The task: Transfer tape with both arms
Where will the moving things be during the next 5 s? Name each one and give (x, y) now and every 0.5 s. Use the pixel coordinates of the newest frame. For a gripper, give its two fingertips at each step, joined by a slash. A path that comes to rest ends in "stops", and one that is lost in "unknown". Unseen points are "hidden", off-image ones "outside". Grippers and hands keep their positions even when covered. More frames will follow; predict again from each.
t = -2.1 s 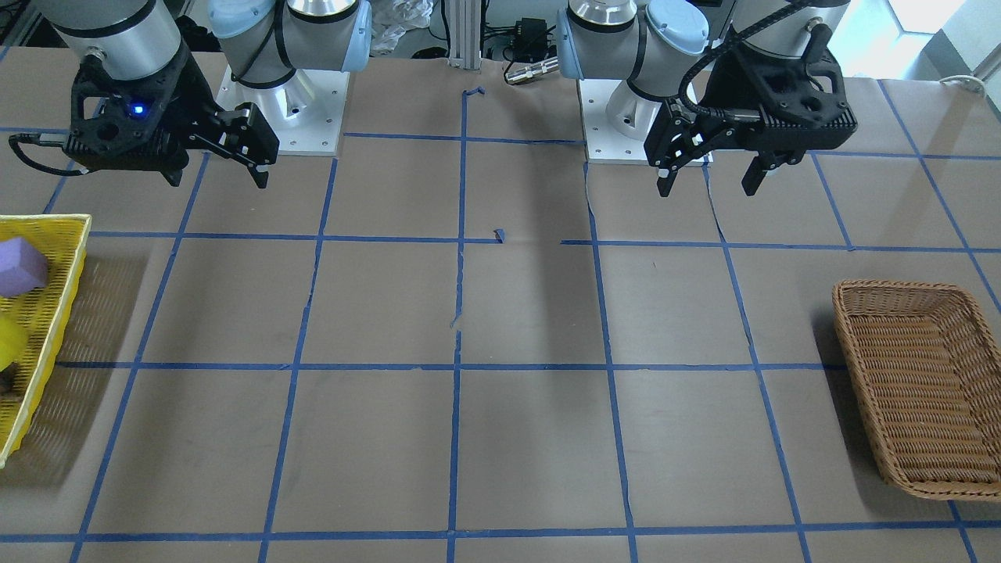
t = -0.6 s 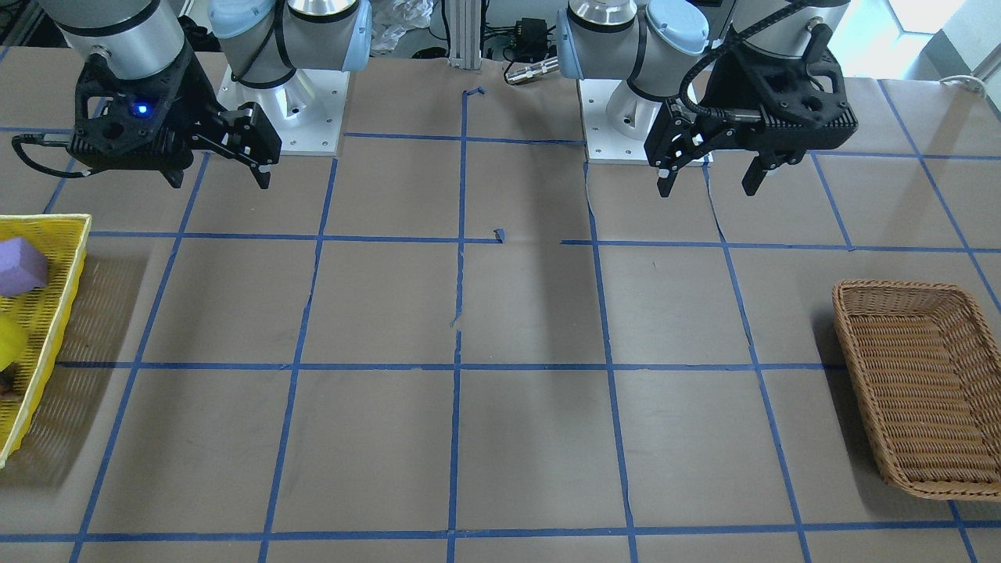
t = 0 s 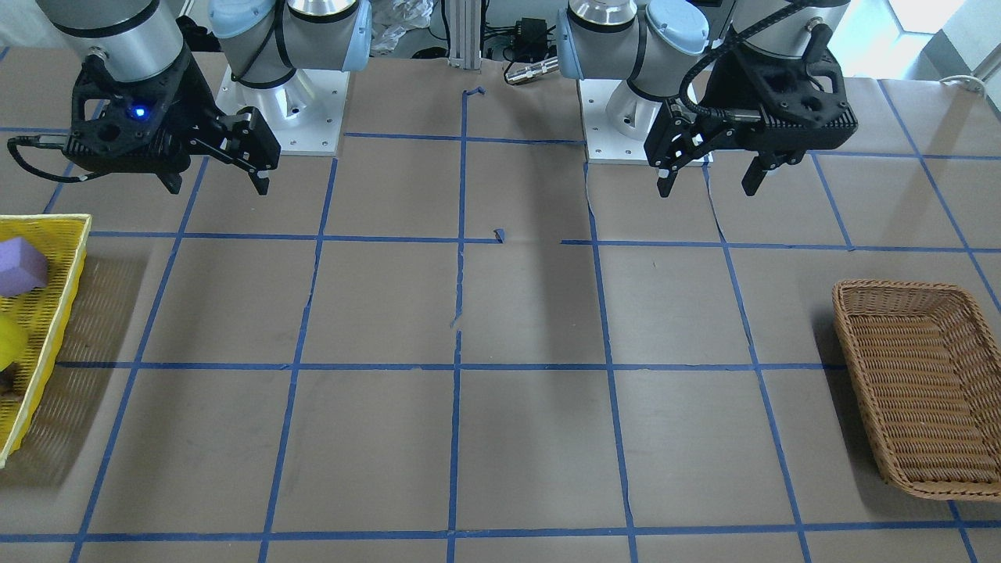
robot's right gripper: (263, 188)/(183, 186) (257, 193)/(177, 190) (250, 197)/(169, 193) (109, 266)/(34, 248) outside outside outside outside outside outside (202, 359)/(190, 351)

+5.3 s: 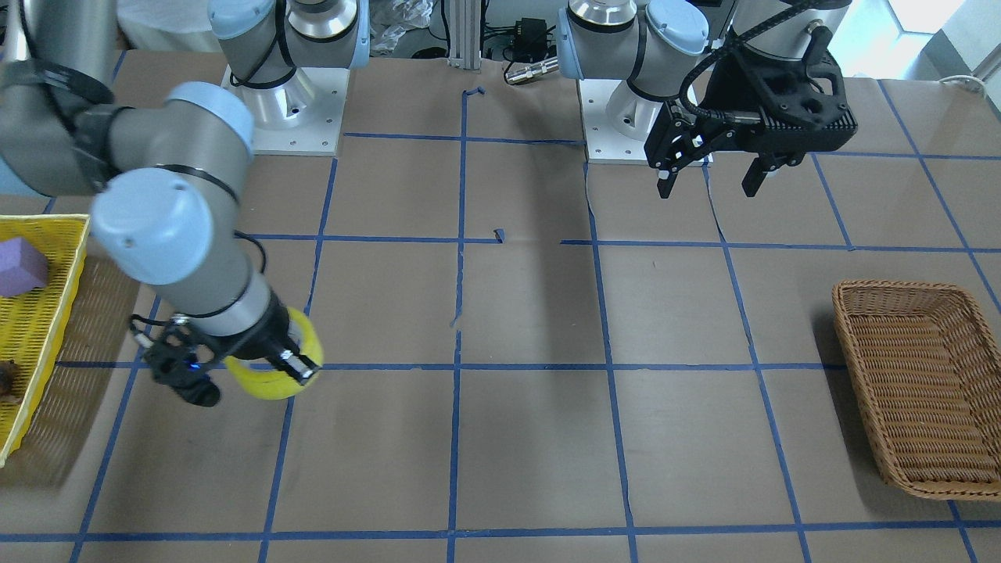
yellow tape roll: (274, 355) (345, 338) (416, 320) (454, 311) (454, 310) (454, 310) (454, 310) (454, 310) (454, 310) (505, 314) (592, 322)
robot's left gripper: (742, 192)/(665, 194) (742, 192)/(665, 193) (742, 192)/(665, 193) (742, 192)/(665, 193) (742, 192)/(665, 193) (720, 205)/(644, 204) (593, 273)/(528, 269) (534, 296)/(477, 291) (508, 309)/(467, 306) (491, 312)/(478, 312) (556, 325)/(542, 324)
robot's right gripper: (357, 370)/(347, 361) (459, 338)/(449, 329) (477, 321)/(468, 313) (486, 331)/(453, 305) (367, 332)/(309, 305) (221, 249)/(141, 236) (233, 212)/(154, 202) (256, 207)/(180, 202) stops

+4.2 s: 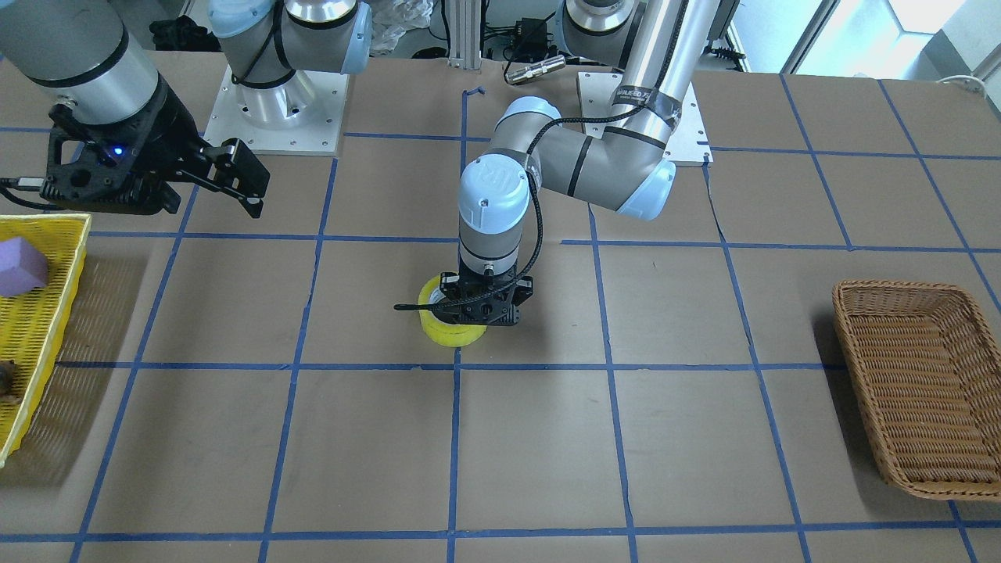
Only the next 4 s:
yellow tape roll: (454, 310) (541, 317) (628, 325) (740, 339) (861, 355) (917, 370) (913, 385) stops
robot's left gripper: (502, 310)/(467, 308) (497, 316)/(484, 316) (637, 330)/(622, 328) (865, 343)/(849, 338) (949, 365)/(934, 360) (959, 386)/(944, 381) (977, 385)/(915, 370) (850, 321)/(774, 316) (722, 207)/(646, 211)

